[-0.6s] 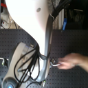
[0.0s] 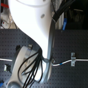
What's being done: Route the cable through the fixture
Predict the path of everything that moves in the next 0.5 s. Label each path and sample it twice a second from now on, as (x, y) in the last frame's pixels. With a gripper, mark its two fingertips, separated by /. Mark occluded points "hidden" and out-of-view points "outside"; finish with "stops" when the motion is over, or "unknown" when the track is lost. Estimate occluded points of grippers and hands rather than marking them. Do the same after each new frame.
robot's right gripper: (29, 42)/(30, 42) (30, 39)/(30, 38)

